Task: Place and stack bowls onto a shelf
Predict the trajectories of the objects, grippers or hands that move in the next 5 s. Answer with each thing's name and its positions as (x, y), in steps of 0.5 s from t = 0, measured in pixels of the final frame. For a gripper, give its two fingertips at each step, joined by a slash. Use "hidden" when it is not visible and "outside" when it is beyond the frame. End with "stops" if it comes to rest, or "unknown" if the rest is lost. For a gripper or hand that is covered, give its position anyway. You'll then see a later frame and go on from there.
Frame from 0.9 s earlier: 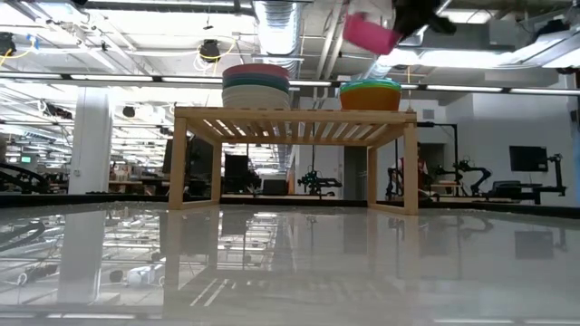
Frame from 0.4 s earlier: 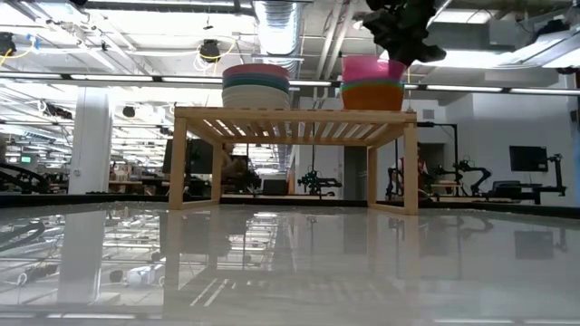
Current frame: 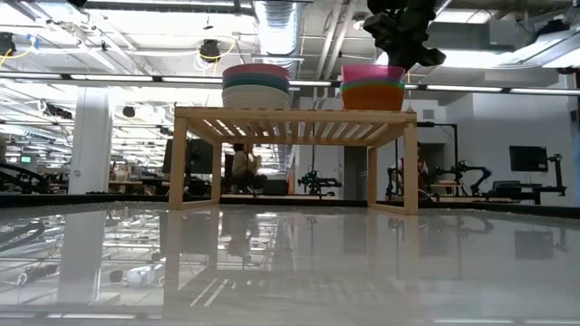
robot's left gripper: outside outside outside outside outside outside (111, 13)/outside (127, 58)/(115, 36) (135, 67)/(120, 45) (124, 62)/(105, 38) (111, 58)/(84, 33)
robot's right gripper: (390, 85)/(392, 86) (388, 83)/(391, 85) (382, 74)/(394, 82) outside outside outside outside outside/(465, 9) (484, 10)/(460, 35) (469, 71)/(452, 88) (479, 115)/(460, 128)

